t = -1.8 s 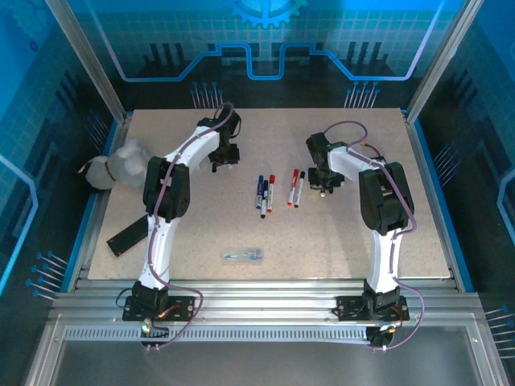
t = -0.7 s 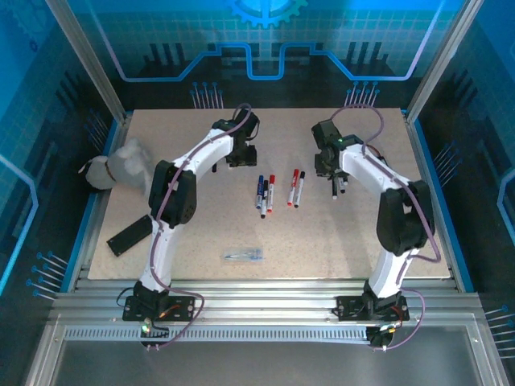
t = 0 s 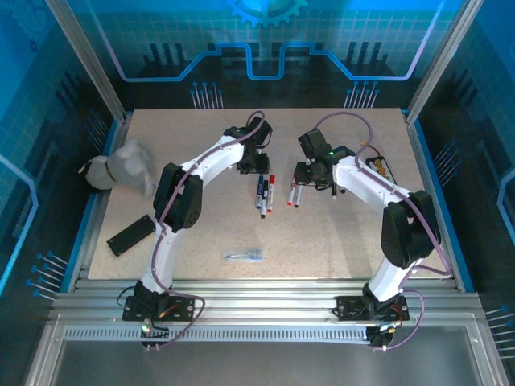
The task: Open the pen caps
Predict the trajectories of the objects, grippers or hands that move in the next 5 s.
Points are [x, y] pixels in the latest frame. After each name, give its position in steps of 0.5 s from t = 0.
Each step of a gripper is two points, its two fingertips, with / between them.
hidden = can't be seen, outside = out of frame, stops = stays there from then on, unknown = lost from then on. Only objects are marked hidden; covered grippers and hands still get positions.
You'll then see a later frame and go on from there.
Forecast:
blue marker: [260, 193] [260, 193] [257, 194] [256, 186] [255, 178] [257, 176] [259, 179] [258, 179] [255, 201] [271, 217] [310, 183]
blue marker cap: [261, 179] [261, 179] [257, 180] [256, 172] [255, 164] [256, 162] [258, 163] [258, 164] [255, 155] [249, 150] [241, 167]
robot's left gripper: [251, 171]/[262, 171] [251, 177]/[262, 178] [252, 182]/[261, 182] [253, 182]/[256, 182] [249, 173]/[252, 173] [256, 164]/[259, 163] [257, 165]/[259, 164] [256, 165]/[261, 164] [259, 165]/[260, 165] [244, 144]/[245, 143] [239, 168]/[240, 168]
robot's right gripper: [301, 178]/[312, 179] [301, 179]/[312, 179] [300, 178]/[311, 179] [297, 179]/[307, 179] [276, 188]/[285, 190] [253, 182]/[263, 187] [255, 185]/[256, 186] [254, 185]/[255, 186] [255, 187]/[257, 188] [260, 228]/[262, 229] [308, 187]/[311, 187]

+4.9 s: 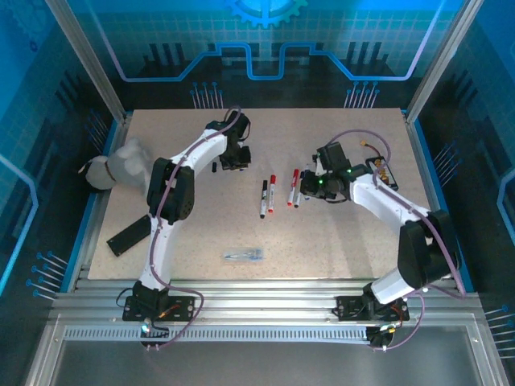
blue marker: [308, 183] [318, 183] [327, 184] [329, 186] stops
robot's left gripper: [240, 167]/[242, 167] [235, 168]/[237, 168] [231, 168]/[239, 168] [232, 167]/[241, 167] [237, 164]/[246, 164] [246, 174]/[256, 174] [252, 177]/[262, 177] [255, 182]/[266, 182] [256, 185]/[267, 185] [258, 184]/[265, 185] [259, 184]/[261, 184]
robot's right gripper: [303, 189]/[306, 190] [319, 188]/[322, 188] [324, 191]/[328, 191] [327, 193]/[335, 192] [328, 186]/[337, 186] [304, 187]/[315, 189] [295, 188]/[306, 189] [294, 188]/[305, 190] [294, 189]/[304, 190] [293, 190]/[303, 191] [288, 189]/[298, 191]

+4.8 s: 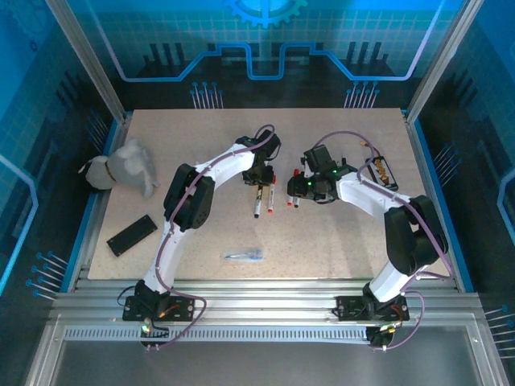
black and white marker: [258, 200] [257, 193] [256, 186] [256, 183] [259, 183] [260, 184] [260, 195] [272, 228] [303, 201] [322, 185] [324, 187]
black marker cap: [261, 185] [259, 178] [257, 170] [258, 167] [259, 167] [259, 167] [256, 162] [250, 141] [247, 158] [245, 171] [246, 174]
robot's left gripper: [258, 184]/[262, 185] [254, 180]/[256, 180] [257, 163]/[259, 163] [258, 168]/[259, 168] [259, 166]/[260, 165] [255, 168]/[264, 166] [259, 167]/[260, 167] [250, 137]/[252, 137] [247, 167]/[249, 167] [241, 171]/[247, 170] [243, 174]/[251, 173]
robot's right gripper: [291, 190]/[301, 192] [279, 189]/[289, 191] [259, 189]/[271, 192] [252, 186]/[262, 190] [255, 190]/[256, 190] [255, 189]/[256, 189] [253, 192]/[255, 192] [271, 227]/[273, 228] [315, 188]/[317, 189] [318, 190]/[320, 190] [324, 192]/[326, 192]

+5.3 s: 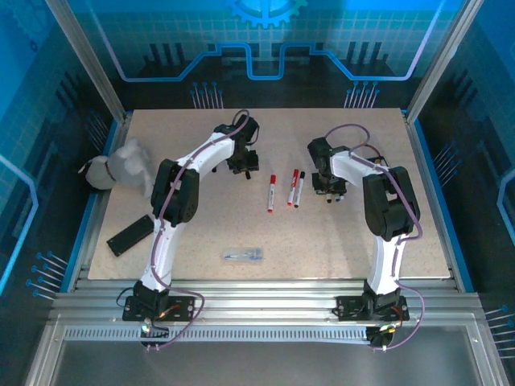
red and white marker: [271, 195] [271, 195] [271, 195] [271, 195] [271, 195] [271, 195] [269, 194] [269, 191] [275, 180] stops
red marker cap: [273, 179] [273, 179] [273, 179] [273, 179] [273, 179] hidden hidden hidden [275, 165] [273, 166] [270, 166]
robot's left gripper: [244, 171]/[253, 170] [249, 167]/[258, 166] [260, 170]/[269, 169] [261, 174]/[271, 173] [264, 179]/[274, 179] [265, 184]/[274, 184] [265, 183]/[272, 183] [269, 179]/[269, 179] [276, 168]/[276, 168] [269, 169]/[278, 167] [270, 168]/[277, 167]
robot's right gripper: [326, 192]/[331, 191] [327, 190]/[335, 189] [321, 181]/[330, 181] [309, 188]/[319, 187] [307, 187]/[317, 187] [305, 186]/[315, 186] [299, 188]/[308, 188] [279, 195]/[289, 196] [267, 190]/[277, 192] [270, 189]/[271, 190] [267, 189]/[269, 190]

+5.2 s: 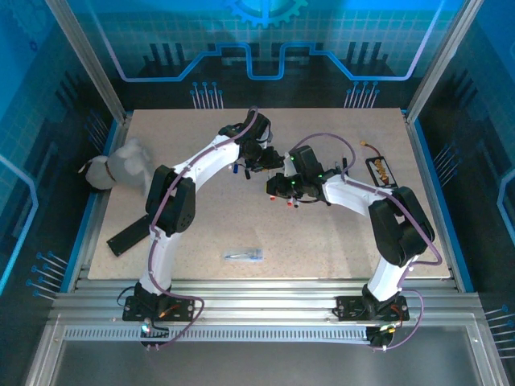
red and white marker: [271, 181] [271, 184] [271, 196] [279, 204] [296, 200] [311, 196] [314, 196] [317, 195] [319, 194] stops
red marker cap: [270, 166] [270, 167] [271, 165] [268, 165] [259, 169] [252, 173] stops
robot's left gripper: [269, 168]/[276, 167] [269, 168]/[275, 167] [270, 167]/[274, 167] [256, 142]/[260, 141] [253, 170]/[257, 169] [251, 172]/[254, 172] [248, 173]/[255, 172] [248, 174]/[256, 173] [257, 174]/[265, 174] [263, 177]/[273, 177] [283, 167]/[294, 167]
robot's right gripper: [267, 190]/[269, 190] [267, 194]/[269, 195] [266, 195]/[269, 195] [262, 248]/[264, 248] [280, 219]/[283, 219] [307, 205]/[310, 205] [309, 207]/[312, 207] [314, 204]/[317, 204] [316, 201]/[325, 201] [317, 196]/[327, 196] [305, 189]/[317, 191]

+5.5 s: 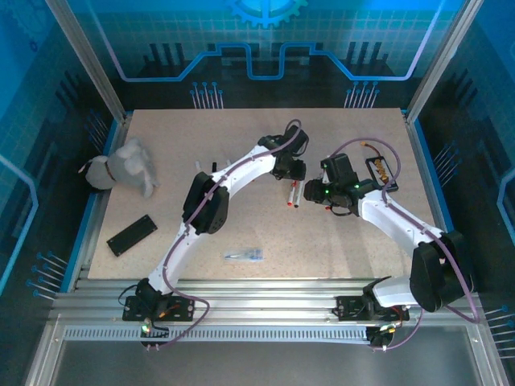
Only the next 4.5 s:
red and white marker: [293, 187] [292, 187] [286, 187] [276, 187] [276, 187] [276, 187] [276, 186] [273, 182] [274, 180] [277, 179]
robot's left gripper: [288, 175]/[298, 176] [287, 179]/[295, 180] [283, 179]/[288, 180] [272, 179]/[280, 180] [271, 178]/[280, 179] [272, 176]/[280, 176] [272, 175]/[278, 176] [272, 176]/[273, 176] [276, 165]/[276, 165] [277, 167]/[277, 167]
robot's right gripper: [308, 191]/[319, 193] [310, 191]/[320, 193] [309, 192]/[319, 194] [306, 193]/[316, 196] [305, 194]/[315, 196] [304, 193]/[313, 195] [303, 194]/[312, 196] [296, 191]/[303, 193] [279, 187]/[289, 190] [271, 186]/[279, 189]

